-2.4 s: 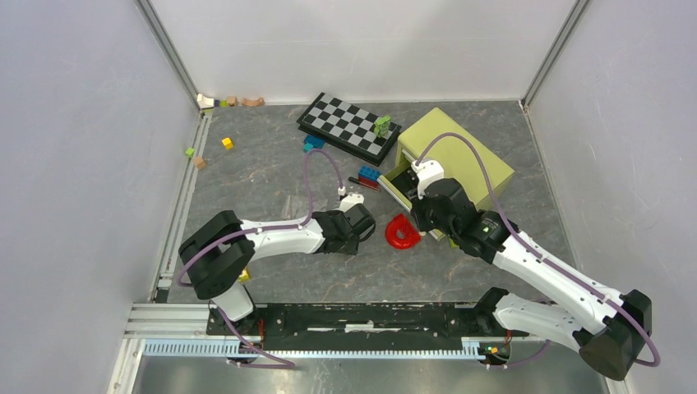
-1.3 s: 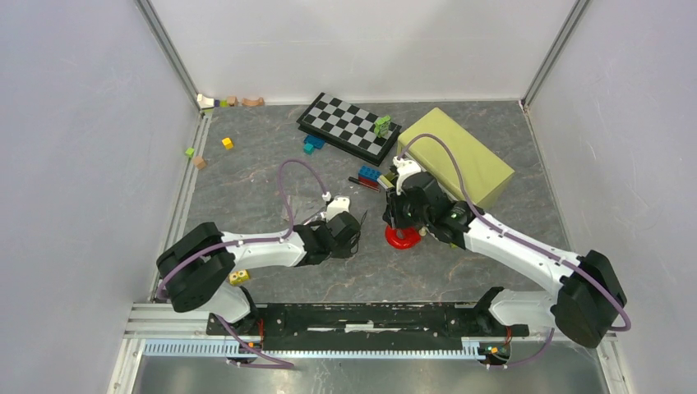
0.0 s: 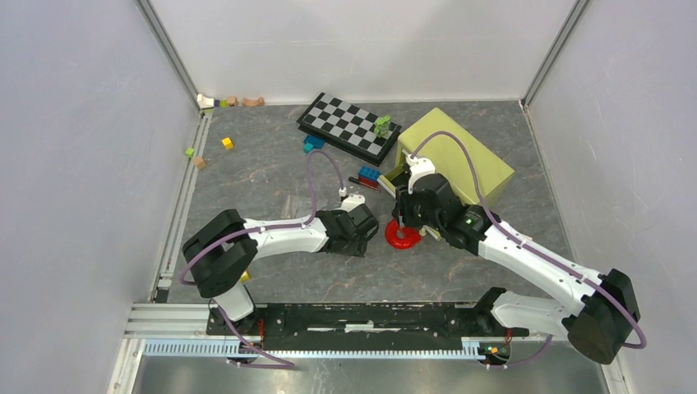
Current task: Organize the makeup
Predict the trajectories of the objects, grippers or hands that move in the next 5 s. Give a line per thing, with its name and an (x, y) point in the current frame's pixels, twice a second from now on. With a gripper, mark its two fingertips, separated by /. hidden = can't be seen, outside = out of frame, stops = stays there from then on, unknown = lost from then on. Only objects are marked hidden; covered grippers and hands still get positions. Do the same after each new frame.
robot's left gripper: (338, 247)/(359, 250) (351, 243)/(359, 244) (352, 243)/(358, 243) (336, 247)/(349, 249) (341, 238)/(368, 240) (345, 244)/(367, 244) (339, 245)/(357, 244) (331, 241)/(346, 242) (333, 235)/(349, 242) (340, 233)/(354, 239) (344, 232)/(355, 237)
robot's right gripper: (393, 212)/(404, 209) (395, 211)/(405, 208) (395, 213)/(406, 209) (395, 212)/(406, 209) (404, 210)/(418, 206) (409, 211)/(425, 206) stops

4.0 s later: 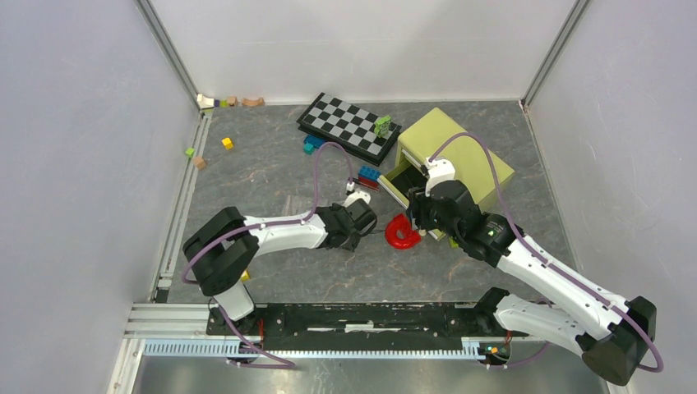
robot's left gripper: (333, 235)/(349, 242) (340, 233)/(354, 239) (344, 232)/(355, 237) (342, 237)/(355, 242) (341, 242)/(349, 245) (341, 245)/(348, 247) (340, 248)/(348, 249) (327, 253)/(344, 257) (337, 244)/(362, 250) (341, 242)/(363, 248) (342, 242)/(362, 249)
robot's right gripper: (407, 211)/(424, 206) (407, 211)/(424, 206) (407, 211)/(424, 206) (407, 211)/(424, 206) (405, 212)/(422, 207) (402, 213)/(419, 208) (390, 219)/(406, 213) (394, 214)/(411, 208) (401, 213)/(419, 208) stops

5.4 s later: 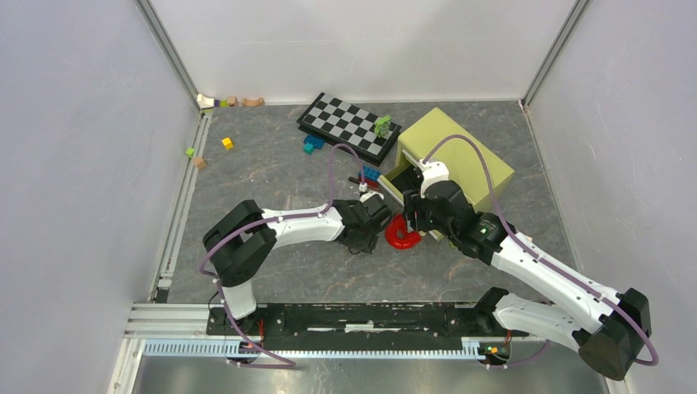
robot's left gripper: (350, 243)/(367, 249) (346, 244)/(363, 249) (347, 244)/(357, 247) stops
robot's right gripper: (403, 214)/(422, 208) (404, 214)/(423, 208) (404, 214)/(423, 208) (404, 215)/(423, 210) (395, 220)/(413, 214) (379, 213)/(397, 210) (369, 210)/(385, 211) (368, 212)/(383, 215) (368, 213)/(380, 216) (366, 211)/(373, 213) (369, 212)/(369, 212)

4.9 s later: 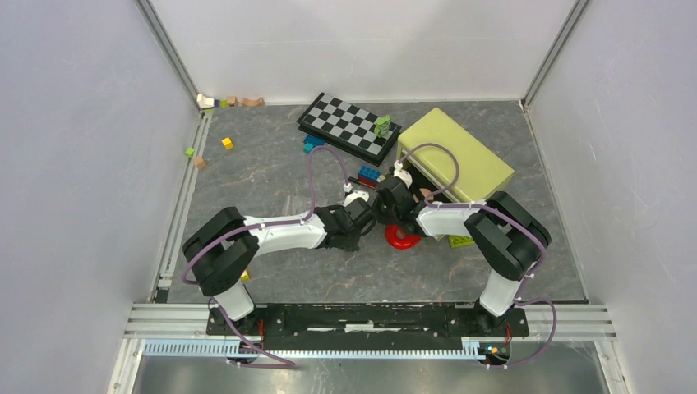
robot's left gripper: (347, 246)/(351, 247) (339, 244)/(364, 251) (324, 231)/(354, 237) (314, 235)/(343, 241) (312, 236)/(342, 242) (312, 237)/(341, 242) (309, 236)/(339, 241) (306, 226)/(336, 229) (296, 209)/(327, 208) (279, 200)/(309, 195) (284, 200)/(314, 198)
robot's right gripper: (369, 212)/(369, 212) (368, 207)/(368, 207) (371, 179)/(371, 179) (397, 158)/(397, 158) (412, 178)/(412, 178) (414, 179)/(415, 178) (411, 183)/(415, 178) (407, 170)/(416, 162) (392, 160)/(406, 150) (394, 180)/(416, 167) (407, 191)/(434, 178)

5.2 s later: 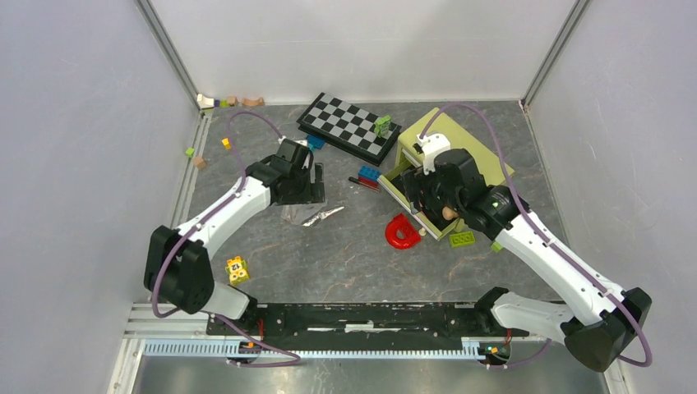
robot's left gripper: (295, 201)/(322, 200) (313, 202)/(339, 203) (296, 200)/(323, 198) (292, 196)/(317, 190) (352, 195)/(377, 198) (370, 210)/(393, 210) (374, 214)/(397, 209) (390, 211)/(413, 205) (404, 203)/(426, 198) (409, 205)/(431, 199) (394, 203)/(416, 197)
robot's right gripper: (408, 195)/(435, 182) (409, 199)/(436, 186) (409, 199)/(436, 186) (409, 178)/(437, 168) (456, 109)/(487, 112) (471, 121)/(498, 126) (465, 125)/(490, 129) stops

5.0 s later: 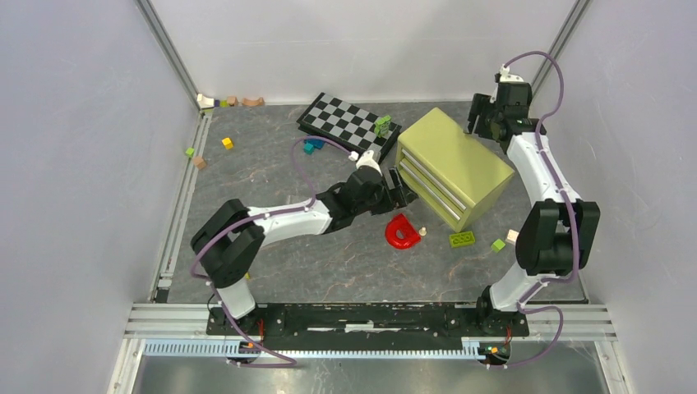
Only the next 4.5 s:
yellow-green drawer box: (453, 169) (453, 169) (446, 171) (440, 172) (439, 172) (439, 172) (439, 172) (440, 171) (439, 171) (435, 173)
robot's left gripper: (395, 202)/(416, 196) (399, 202)/(416, 198) (406, 201)/(418, 197) (410, 193)/(417, 188) (407, 193)/(413, 187) (408, 183)/(412, 177) (411, 182)/(415, 175) (416, 175)/(417, 172) (416, 173)/(417, 172) (406, 176)/(406, 174)
robot's right gripper: (466, 128)/(489, 132) (477, 140)/(499, 146) (463, 154)/(484, 157) (457, 161)/(475, 164) stops

